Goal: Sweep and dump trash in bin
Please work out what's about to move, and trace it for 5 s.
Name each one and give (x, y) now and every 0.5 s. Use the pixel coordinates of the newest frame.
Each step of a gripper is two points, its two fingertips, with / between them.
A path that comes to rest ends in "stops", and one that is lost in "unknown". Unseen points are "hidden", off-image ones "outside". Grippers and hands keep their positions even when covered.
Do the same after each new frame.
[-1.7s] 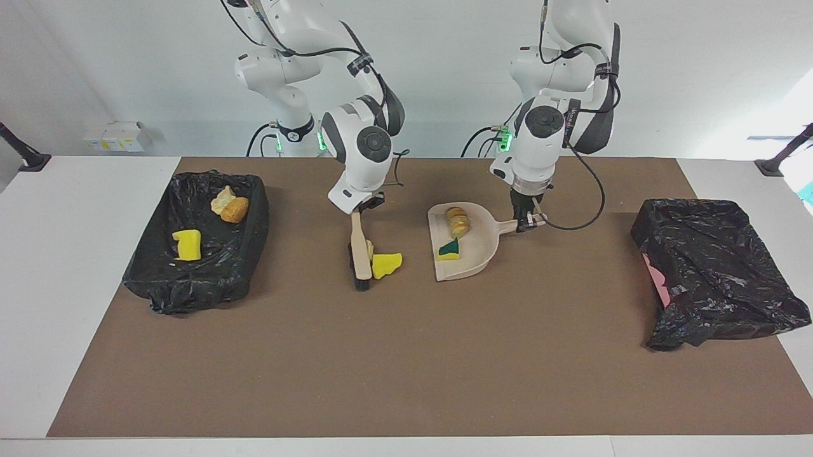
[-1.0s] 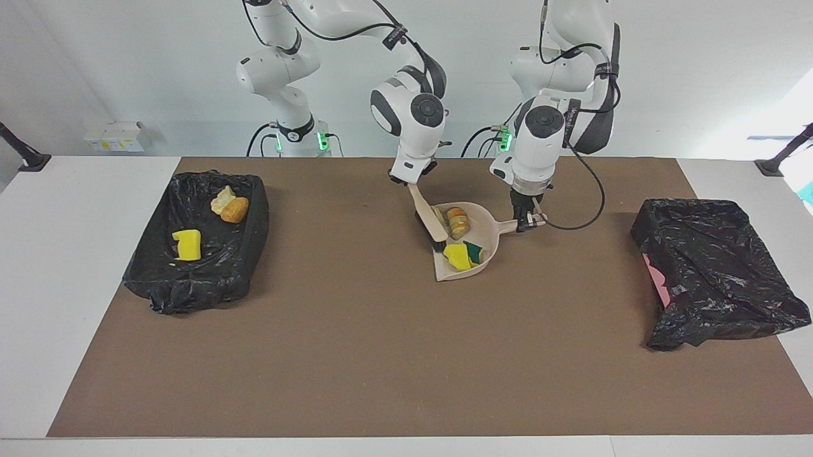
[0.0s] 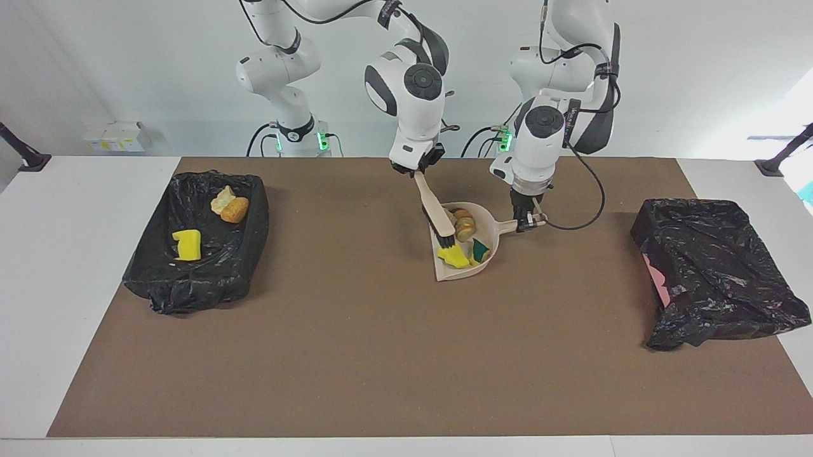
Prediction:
beige hand brush: (434, 208) (418, 209) (402, 198) (406, 180) (425, 177) (433, 176) stops
beige dustpan: (467, 239) (467, 239) (469, 240) (484, 251) (520, 268) (566, 266) (624, 255) (678, 237) (730, 230) (762, 238) (778, 237)
yellow sponge piece: (452, 255) (452, 255) (454, 256) (470, 266) (511, 286) (556, 285) (613, 271) (667, 253) (717, 244) (732, 255) (733, 269)
green and yellow sponge piece: (480, 251) (480, 251) (482, 252) (498, 262) (539, 280) (585, 278) (641, 267) (697, 252) (750, 242) (770, 252) (778, 255)
golden croissant piece: (465, 225) (465, 225) (466, 226) (479, 235) (514, 249) (557, 245) (613, 234) (668, 220) (719, 213) (743, 223) (724, 236)
pale bread piece: (447, 220) (444, 220) (445, 221) (457, 231) (492, 246) (532, 240) (589, 229) (642, 214) (691, 208) (713, 220) (697, 236)
robot's left gripper: (517, 222)/(521, 232) (517, 222)/(521, 232) (518, 222)/(521, 232) (533, 230)/(537, 239) (576, 243)/(581, 253) (626, 238)/(634, 249) (687, 233)/(695, 244) (747, 215)/(755, 225) (811, 197)/outside outside outside
robot's right gripper: (412, 175)/(421, 172) (403, 174)/(412, 172) (386, 164)/(395, 163) (398, 147)/(406, 147) (420, 149)/(428, 149) (427, 150)/(435, 150) (424, 150)/(438, 149) (422, 149)/(445, 147) (391, 173)/(424, 172) (328, 191)/(365, 193) (264, 165)/(306, 167)

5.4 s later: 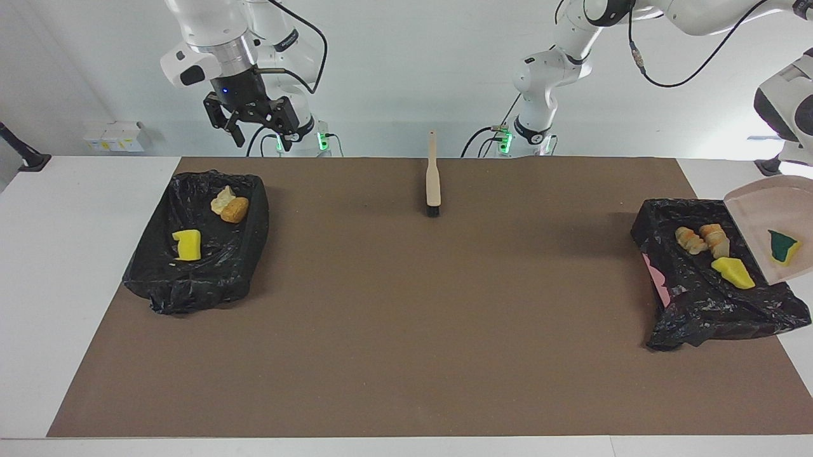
beige dustpan: (783, 227) (774, 218) (738, 226) (691, 238) (620, 257) (564, 261) (506, 267) (450, 286) (440, 287) stops
green and yellow sponge piece: (783, 246) (756, 241) hidden hidden (725, 251) stops
robot's left gripper: outside outside outside (737, 179)/(751, 188) (645, 194)/(660, 199) (577, 197)/(591, 200) (510, 202)/(524, 205) (454, 231)/(466, 233) (438, 237)/(455, 238) (466, 247)/(503, 248) (551, 253)/(592, 255)
robot's right gripper: (243, 144)/(286, 148) (220, 141)/(265, 146) (219, 145)/(264, 151) (217, 145)/(262, 151) (216, 145)/(261, 151) (216, 145)/(261, 151) (216, 145)/(261, 151) (217, 145)/(262, 151) (218, 144)/(263, 150) (207, 144)/(252, 150) (207, 144)/(251, 150)

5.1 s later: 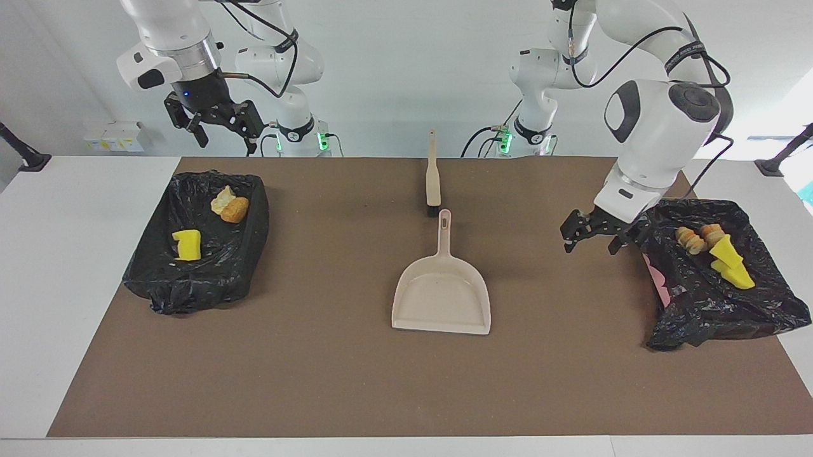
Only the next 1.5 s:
robot's left gripper: (569, 250)/(610, 251) (611, 219)/(653, 220) (609, 184)/(652, 186) (606, 177)/(650, 180)

